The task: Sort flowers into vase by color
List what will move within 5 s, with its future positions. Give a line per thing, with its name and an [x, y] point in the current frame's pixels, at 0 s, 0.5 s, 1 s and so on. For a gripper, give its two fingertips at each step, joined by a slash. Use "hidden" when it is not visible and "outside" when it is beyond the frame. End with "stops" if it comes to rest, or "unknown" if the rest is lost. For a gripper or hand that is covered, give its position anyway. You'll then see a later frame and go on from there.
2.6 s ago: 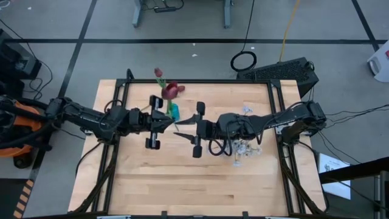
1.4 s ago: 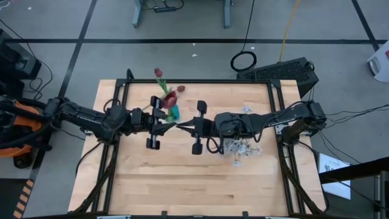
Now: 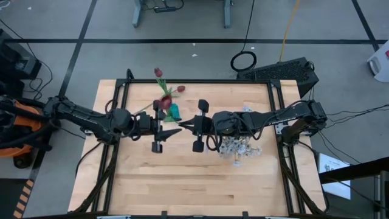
open dark red tulip: [167, 109] [167, 109] [166, 109] [165, 108] [160, 99] [167, 89] [172, 88] [177, 88] [182, 88] [184, 90] [186, 91]
robot's left gripper: [181, 120]/[181, 129] [180, 119]/[181, 128] [179, 119]/[179, 126] [175, 121]/[175, 121] [167, 112]/[167, 112] [169, 101]/[169, 101] [175, 96]/[175, 96] [178, 97]/[178, 97] [178, 97]/[178, 98] [182, 97]/[182, 98] [181, 99]/[182, 99]
robot's right gripper: [180, 123]/[180, 123] [180, 124]/[180, 124] [180, 124]/[180, 124] [180, 126]/[181, 122] [207, 130]/[208, 117] [239, 141]/[238, 130] [245, 149]/[245, 140] [250, 162]/[248, 153] [258, 158]/[256, 148] stops

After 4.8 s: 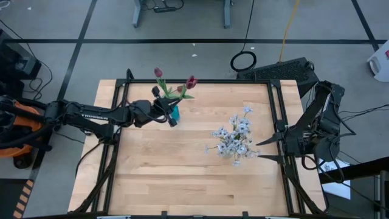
robot's left gripper: [182, 98]/[182, 99] [181, 98]/[181, 99] [179, 101]/[179, 101] [178, 99]/[179, 99] [179, 100]/[180, 101] [178, 99]/[180, 103] [176, 100]/[179, 104] [169, 103]/[174, 112] [159, 108]/[164, 116] [156, 105]/[159, 110] [152, 102]/[156, 107]

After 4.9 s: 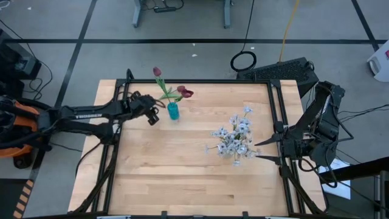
closed dark red tulip: [163, 97] [163, 97] [163, 97] [163, 97] [163, 97] [162, 97] [154, 99] [145, 93] [146, 79] [144, 74] [144, 90]
robot's left gripper: [152, 103]/[156, 108] [153, 100]/[156, 105] [153, 102]/[156, 106] [150, 102]/[153, 106] [151, 102]/[154, 106] [152, 105]/[152, 106] [148, 106]/[148, 107] [142, 103]/[142, 103] [142, 95]/[143, 96] [145, 89]/[145, 89] [152, 101]/[152, 101]
robot's right gripper: [256, 156]/[255, 146] [256, 157]/[255, 147] [254, 160]/[253, 150] [254, 160]/[253, 150] [254, 160]/[253, 150] [254, 160]/[253, 151] [254, 160]/[253, 151] [254, 160]/[253, 150] [255, 154]/[255, 143] [255, 138]/[257, 127] [216, 133]/[219, 122]

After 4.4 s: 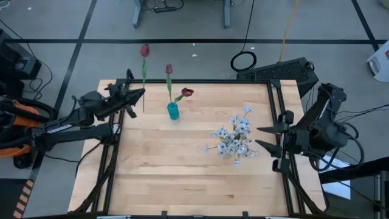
closed dark red tulip: [144, 70] [144, 86] [147, 109] [155, 132] [162, 139] [162, 140] [160, 149] [159, 149] [157, 146] [154, 143] [151, 140]
robot's left gripper: [146, 90]/[146, 90] [148, 96]/[148, 96] [160, 120]/[160, 121] [170, 137]/[170, 137] [176, 142]/[175, 142] [175, 144]/[175, 144] [176, 141]/[175, 148] [179, 139]/[180, 147] [174, 144]/[175, 150] [174, 145]/[175, 148] [169, 137]/[169, 137]
robot's right gripper: [256, 141]/[257, 130] [231, 135]/[234, 124] [182, 147]/[184, 137] [173, 154]/[177, 139] [173, 147]/[177, 136] [175, 143]/[175, 142] [176, 143]/[176, 143] [176, 143]/[176, 143] [176, 143]/[176, 143] [176, 143]/[176, 143] [177, 149]/[179, 142]

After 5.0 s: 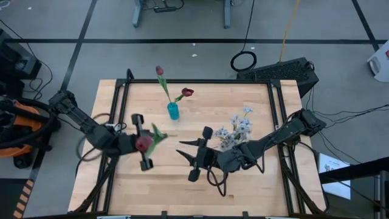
closed dark red tulip: [151, 140] [154, 111] [156, 92] [159, 91] [164, 90] [167, 89] [169, 89] [171, 93] [165, 99] stops
robot's left gripper: [169, 137]/[169, 137] [162, 106]/[162, 106] [163, 96]/[163, 96] [165, 96]/[165, 96] [169, 95]/[169, 95] [171, 94]/[171, 95] [171, 95]/[172, 95] [171, 96]/[172, 97] [171, 96]/[174, 99] [169, 100]/[173, 103] [164, 105]/[167, 109]
robot's right gripper: [177, 149]/[179, 142] [199, 179]/[202, 166] [214, 191]/[217, 178] [210, 183]/[213, 171] [207, 179]/[211, 167] stops

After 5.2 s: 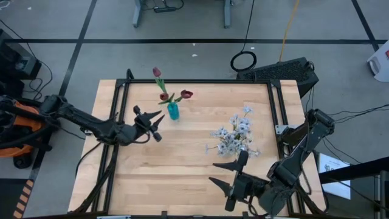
robot's left gripper: [162, 111]/[165, 114] [161, 123]/[162, 128] [160, 127]/[161, 129] [163, 126]/[163, 127] [165, 129]/[165, 130] [166, 130]/[166, 130] [168, 129]/[168, 129] [166, 131]/[166, 131] stops
robot's right gripper: [209, 177]/[213, 164] [235, 161]/[236, 150] [248, 141]/[248, 140] [256, 131]/[256, 131] [256, 133]/[256, 133] [252, 139]/[252, 139] [250, 144]/[250, 144] [249, 149]/[249, 148] [249, 152]/[249, 152] [248, 149]/[248, 149] [245, 142]/[245, 142]

